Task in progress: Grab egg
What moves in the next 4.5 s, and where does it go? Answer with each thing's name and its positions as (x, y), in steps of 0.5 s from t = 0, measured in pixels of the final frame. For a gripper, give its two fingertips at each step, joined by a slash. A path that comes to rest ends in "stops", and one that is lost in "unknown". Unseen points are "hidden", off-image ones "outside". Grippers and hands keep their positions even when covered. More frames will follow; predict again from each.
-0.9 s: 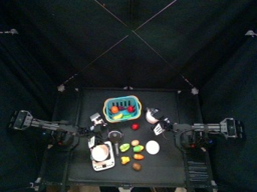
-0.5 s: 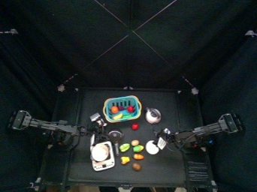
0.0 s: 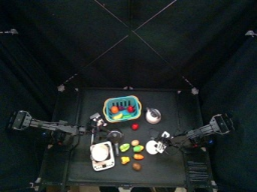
robot's right gripper: (153, 147)/(156, 140) (150, 146)/(152, 140) (150, 147)/(151, 142) (143, 137)/(145, 131) (138, 142)/(140, 135) (137, 144)/(139, 136) (134, 145)/(136, 137) stops

